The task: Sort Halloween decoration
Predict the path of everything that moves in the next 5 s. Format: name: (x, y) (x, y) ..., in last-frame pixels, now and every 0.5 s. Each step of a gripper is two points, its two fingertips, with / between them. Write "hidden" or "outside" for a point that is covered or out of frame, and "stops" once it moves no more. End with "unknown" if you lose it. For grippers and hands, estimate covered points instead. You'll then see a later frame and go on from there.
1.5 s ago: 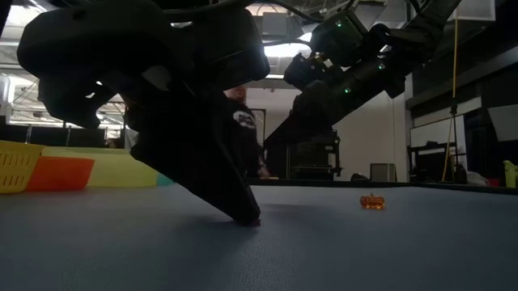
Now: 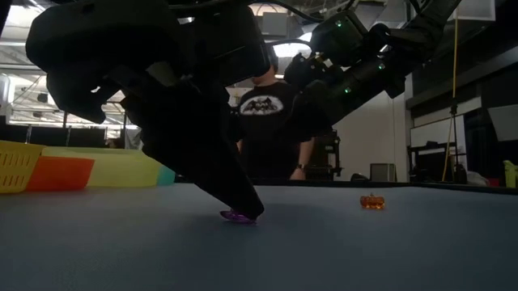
purple translucent decoration: (239, 217) (216, 167) (192, 117) hidden hidden hidden hidden hidden hidden hidden hidden
robot's left gripper: (257, 211)/(257, 211) (273, 187)/(273, 187) (207, 113)/(207, 113) (175, 100)/(175, 100) (143, 145)/(143, 145) (149, 149)/(149, 149) (146, 149)/(146, 150) (145, 148)/(147, 150) (144, 148)/(148, 151) (156, 131)/(160, 131) (170, 88)/(178, 76)

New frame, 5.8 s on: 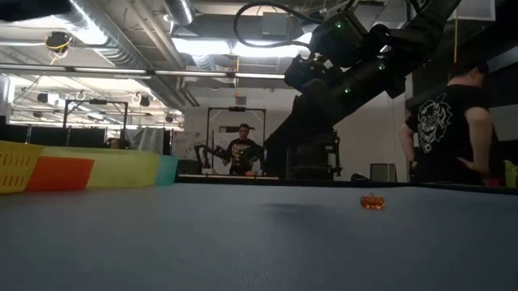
robot's left gripper: outside outside outside outside outside outside outside outside outside (20, 135)/(5, 128) (115, 109)/(116, 107)

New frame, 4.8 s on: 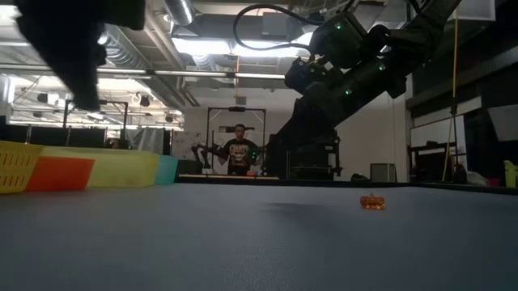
robot's left gripper: (93, 114)/(91, 110) (139, 104)/(142, 105) (149, 111)/(153, 113) (143, 115)/(148, 116) (141, 115)/(146, 117) (138, 114)/(147, 117) (138, 113)/(147, 117) (126, 128)/(134, 132) stops
robot's right gripper: (267, 149)/(269, 153) (267, 149)/(269, 153) (267, 149)/(269, 153) (267, 149)/(269, 153) (267, 149)/(269, 153) (267, 149)/(269, 153) (266, 141)/(267, 147) (289, 109)/(283, 121) (376, 150)/(349, 155) (389, 171)/(360, 169) (381, 173)/(352, 172)

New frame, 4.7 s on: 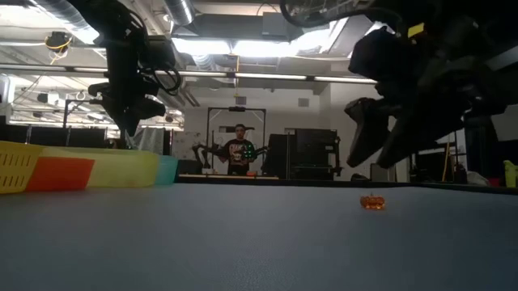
robot's left gripper: (124, 130)/(132, 135) (124, 130)/(132, 135) (124, 130)/(132, 135) (124, 130)/(132, 135) (125, 131)/(133, 135) (144, 132)/(153, 133) (197, 108)/(204, 98) (227, 74)/(234, 59) (241, 51)/(248, 33) (245, 38)/(251, 18) (247, 34)/(254, 14)
robot's right gripper: (380, 169)/(352, 167) (378, 192)/(350, 188) (377, 215)/(354, 207) (372, 214)/(361, 210) (361, 206)/(351, 203) (304, 158)/(301, 154) (267, 98)/(268, 96) (256, 75)/(260, 74) (244, 40)/(248, 42) (240, 32)/(244, 34) (238, 27)/(242, 30)

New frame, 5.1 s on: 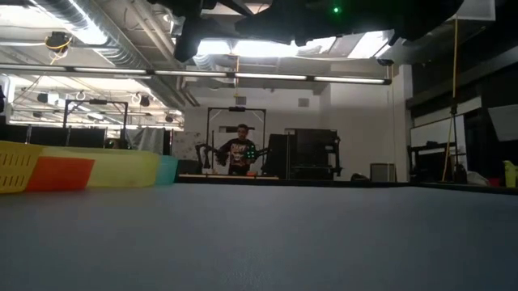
orange translucent pumpkin: hidden hidden hidden hidden hidden hidden hidden hidden hidden (72, 127) (73, 137)
robot's left gripper: (247, 34)/(254, 14) (247, 34)/(253, 15) (247, 32)/(252, 17) (249, 28)/(251, 21) (249, 27)/(251, 21) (249, 29)/(251, 22) (221, 81)/(224, 77) (144, 126)/(147, 126) (100, 128)/(102, 129) (74, 124)/(75, 124) (73, 123)/(76, 124)
robot's right gripper: (238, 28)/(241, 30) (238, 23)/(242, 26) (238, 23)/(242, 26) (238, 23)/(242, 25) (238, 22)/(242, 25) (235, 23)/(245, 29) (250, 91)/(255, 87) (282, 139)/(283, 133) stops

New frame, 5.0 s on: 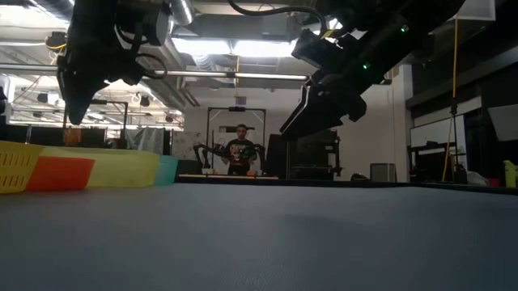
robot's left gripper: (73, 123)/(76, 124) (75, 123)/(78, 124) (55, 119)/(62, 117) outside outside outside outside outside outside outside outside

